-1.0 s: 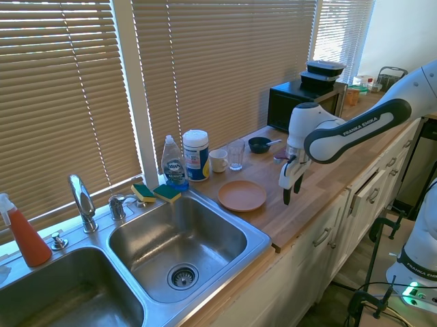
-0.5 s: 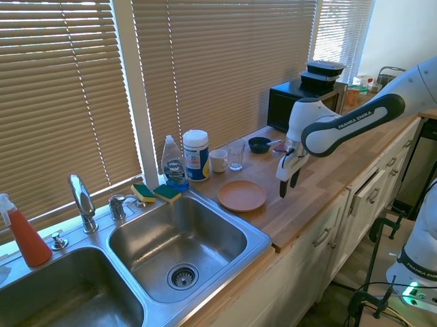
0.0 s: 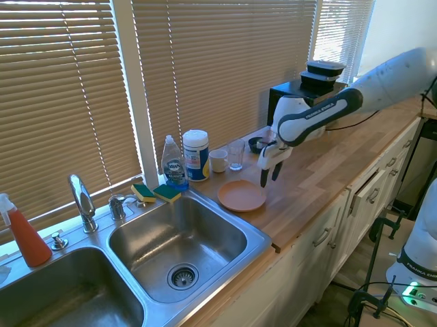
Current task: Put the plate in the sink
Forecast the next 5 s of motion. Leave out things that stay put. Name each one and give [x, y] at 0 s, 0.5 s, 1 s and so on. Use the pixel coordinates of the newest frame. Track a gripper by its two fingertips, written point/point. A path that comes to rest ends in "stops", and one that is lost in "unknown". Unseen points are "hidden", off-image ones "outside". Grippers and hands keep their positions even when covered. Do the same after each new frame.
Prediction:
orange plate: [242, 196] [242, 196] [242, 196] [242, 196] [240, 197] [239, 198] [243, 199] [238, 193] [224, 198] [203, 215] [180, 245]
gripper: [273, 182]/[262, 189] [259, 183]/[248, 188] [258, 186]/[247, 190] [257, 188]/[247, 193] [255, 192]/[249, 194] [252, 192]/[251, 193] [254, 192]/[254, 192] [252, 185]/[252, 185] [236, 183]/[236, 183] [223, 197]/[223, 197] [196, 228]/[196, 228]

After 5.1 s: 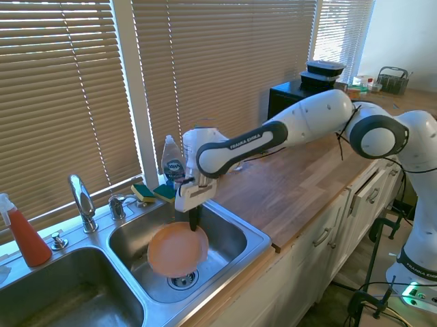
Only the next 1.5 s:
orange plate: [178, 249] [177, 268] [179, 275] [181, 278]
gripper: [195, 231]/[195, 231] [192, 252]/[192, 252] [191, 252]/[190, 253] [189, 244]/[183, 248]

